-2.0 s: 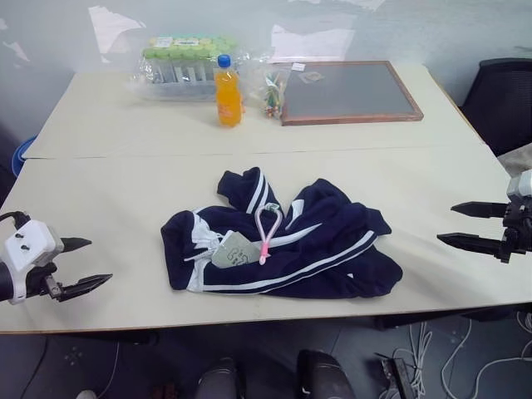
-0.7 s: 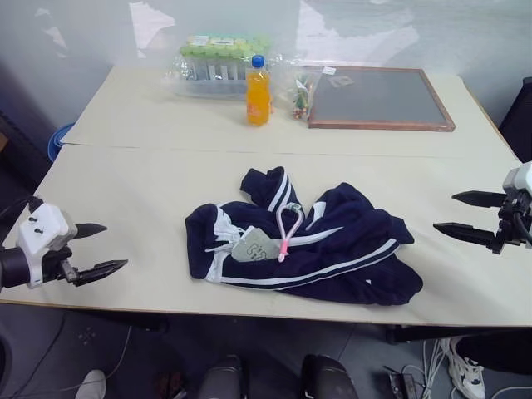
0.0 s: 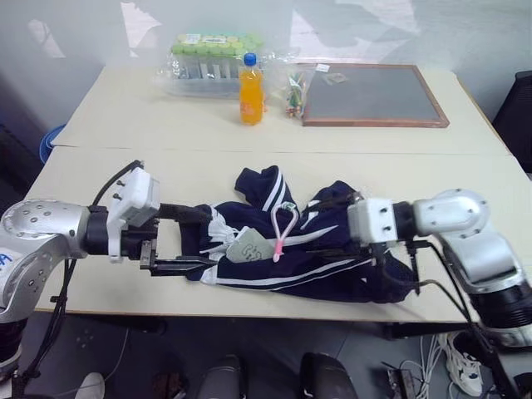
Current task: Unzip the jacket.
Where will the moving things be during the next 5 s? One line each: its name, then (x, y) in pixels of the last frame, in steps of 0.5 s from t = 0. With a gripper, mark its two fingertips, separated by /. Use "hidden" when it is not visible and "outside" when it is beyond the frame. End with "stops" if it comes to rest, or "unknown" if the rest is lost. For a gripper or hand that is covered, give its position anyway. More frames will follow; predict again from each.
pink loop strap: (283, 229) (280, 229) (366, 207) (452, 185) (474, 204) hidden (482, 219) (484, 219) (490, 222) stops
left gripper: (213, 217)/(218, 263) (232, 222)/(234, 268) (241, 216)/(243, 261) (250, 209)/(252, 254) (255, 208)/(256, 253) (243, 215)/(244, 261) (242, 217)/(242, 263) (241, 219)/(242, 265) (235, 240)/(229, 287) (233, 247)/(227, 291) (230, 259)/(223, 295)
right gripper: (304, 209)/(305, 252) (272, 216)/(278, 248) (353, 197)/(356, 217) (434, 178)/(433, 187) (455, 188)/(450, 205) (408, 206)/(409, 245) (362, 229)/(367, 268) (374, 257)/(374, 264) (381, 283)/(382, 290) (389, 276)/(387, 306) (383, 279)/(379, 303)

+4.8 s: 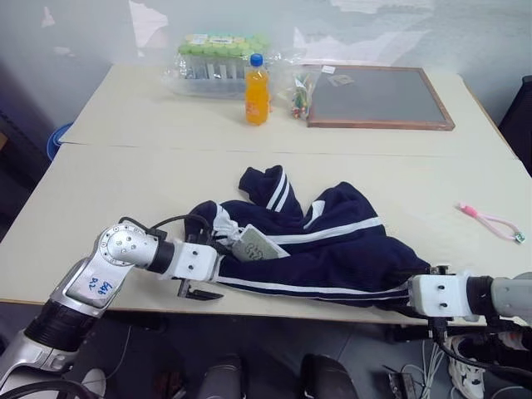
navy jacket with white stripes: (303, 249) (302, 251) (299, 253) (294, 253) (288, 251) (282, 249) (282, 240) (281, 228) (282, 220) (285, 221) (289, 222)
pink loop strap: (492, 223) (485, 224) (486, 224) hidden hidden hidden hidden hidden (468, 209) (470, 210) (475, 215)
gray paper tag: (258, 246) (254, 249) (248, 253) (243, 255) (238, 256) (234, 256) (236, 245) (239, 230) (241, 222) (243, 222) (248, 221)
left gripper: (232, 253)/(224, 296) (226, 269)/(221, 293) (220, 278)/(217, 291) (218, 266)/(215, 276) (218, 240)/(213, 254) (218, 214)/(212, 231) (218, 205)/(213, 219) (218, 193)/(214, 204) (210, 171)/(213, 187) (207, 167)/(214, 195) (223, 195)/(222, 226)
right gripper: (386, 274)/(381, 306) (378, 287)/(377, 299) (378, 284)/(378, 308) (364, 263)/(365, 287) (340, 230)/(342, 246) (316, 198)/(319, 205) (316, 193)/(320, 202) (323, 182)/(325, 190) (338, 167)/(334, 183) (360, 180)/(354, 210) (368, 230)/(369, 251)

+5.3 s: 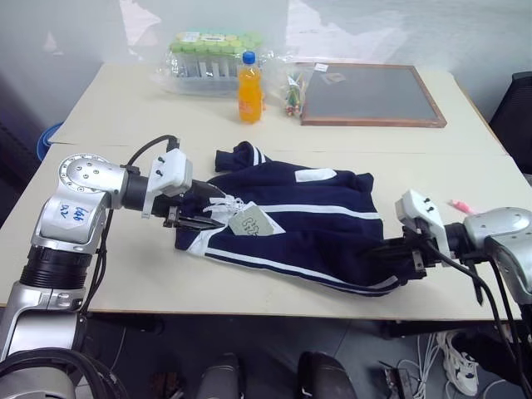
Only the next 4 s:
navy jacket with white stripes: (290, 223) (294, 229) (296, 236) stops
pink loop strap: (480, 219) hidden hidden hidden (471, 212) (471, 212) (471, 213) hidden (476, 216)
gray paper tag: (253, 221) (255, 223) (254, 225) (249, 226) (249, 224) (266, 215) (283, 205) (359, 183) (472, 181)
left gripper: (226, 195)/(225, 225) (226, 192)/(224, 221) (225, 187)/(222, 215) (225, 192)/(223, 219) (223, 198)/(221, 224) (222, 197)/(223, 221) (222, 196)/(225, 219) stops
right gripper: (365, 248)/(366, 255) (353, 238)/(353, 256) (337, 205)/(337, 237) (287, 213)/(284, 231) (265, 223)/(261, 229) (275, 215)/(273, 221) (285, 207)/(285, 212) (362, 184)/(363, 190) (479, 181)/(479, 187)

